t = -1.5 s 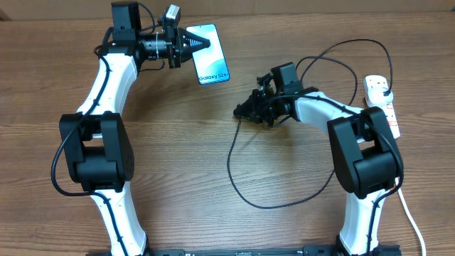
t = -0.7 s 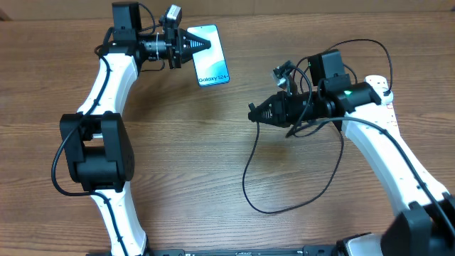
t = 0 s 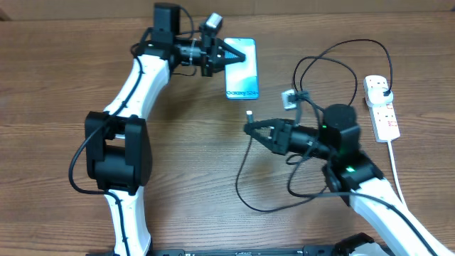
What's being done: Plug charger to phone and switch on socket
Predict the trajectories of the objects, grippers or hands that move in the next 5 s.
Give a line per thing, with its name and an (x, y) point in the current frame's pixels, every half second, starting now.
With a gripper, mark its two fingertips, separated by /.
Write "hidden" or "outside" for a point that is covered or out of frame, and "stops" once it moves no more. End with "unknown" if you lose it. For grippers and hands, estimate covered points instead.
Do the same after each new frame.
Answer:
Galaxy smartphone with blue screen: (241, 68) (241, 63) (241, 58) (245, 58) (251, 60) (252, 61) (251, 60) (250, 60) (251, 60) (252, 61) (254, 62)
robot's left gripper: (244, 57)/(244, 57) (244, 47)/(244, 47) (243, 46)/(243, 46) (249, 49)/(249, 48) (256, 50)/(256, 50) (255, 51)/(255, 50) (253, 49)/(253, 49) (252, 49)/(252, 49) (254, 50)/(254, 50) (255, 51)/(255, 50) (258, 52)/(258, 52)
robot's right gripper: (245, 127)/(245, 127) (233, 118)/(233, 118) (242, 109)/(242, 109) (244, 107)/(244, 107) (247, 105)/(247, 105) (247, 102)/(247, 102) (255, 100)/(255, 100) (253, 104)/(253, 104) stops

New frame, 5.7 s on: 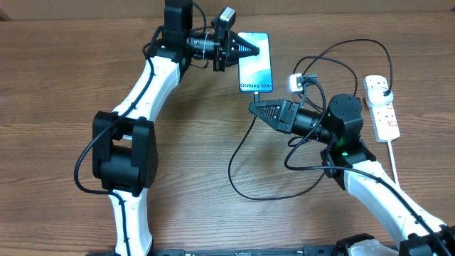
Galaxy smartphone with blue screen: (255, 63) (255, 63) (256, 64) (250, 70) (239, 82) (228, 93) (215, 107) (208, 115) (206, 117) stops
black charging cable: (311, 114) (311, 114) (311, 115) (310, 117) (309, 121) (307, 125) (305, 129) stops
robot's left gripper: (258, 52)/(258, 51) (259, 52)/(259, 52) (259, 53)/(260, 53) (259, 55)/(259, 55) (249, 54)/(249, 54) (231, 77)/(231, 77) (212, 103)/(212, 103) (205, 109)/(208, 108) (200, 113)/(206, 110) (194, 116)/(203, 111) (185, 117)/(197, 111)
robot's right gripper: (252, 104)/(252, 104) (252, 105)/(252, 105) (252, 106)/(252, 106) (252, 104)/(255, 105) (251, 107)/(257, 111) (251, 117)/(260, 124) (251, 120)/(261, 125) stops

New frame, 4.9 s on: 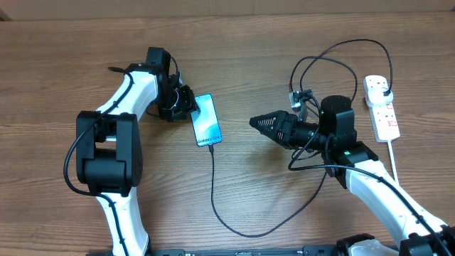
robot's left gripper: (186, 117)/(198, 111) (170, 113)/(185, 107) (155, 55)/(174, 49) (143, 57)/(180, 47) stops
robot's right gripper: (251, 122)/(261, 127) (247, 128)/(257, 131) (261, 147)/(278, 151) (315, 119)/(341, 125) (371, 119)/(371, 119) (412, 103)/(412, 103) (418, 106)/(418, 106) (408, 106)/(408, 106) (395, 104)/(395, 104) (395, 105)/(395, 105) (391, 105)/(391, 105)

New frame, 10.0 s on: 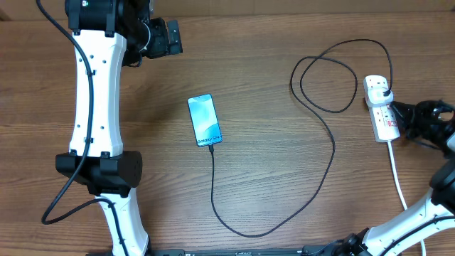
robot's right gripper: (393, 104)/(393, 104) (448, 88)/(448, 88) (441, 82)/(441, 82) (418, 101)/(418, 101) (404, 102)/(404, 102) (395, 101)/(395, 101) (394, 102)/(394, 102) (391, 104)/(391, 104) (390, 104)/(390, 104) stops

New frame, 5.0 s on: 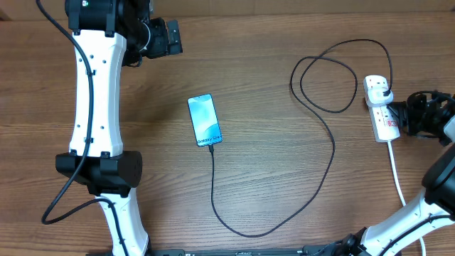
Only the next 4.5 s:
robot's right gripper: (387, 106)/(387, 106) (401, 109)/(401, 109) outside (366, 36)/(366, 36) (414, 96)/(414, 96) (390, 115)/(390, 115) (337, 103)/(339, 104) (317, 97)/(349, 107) (313, 120)/(346, 129) (329, 114)/(365, 125)

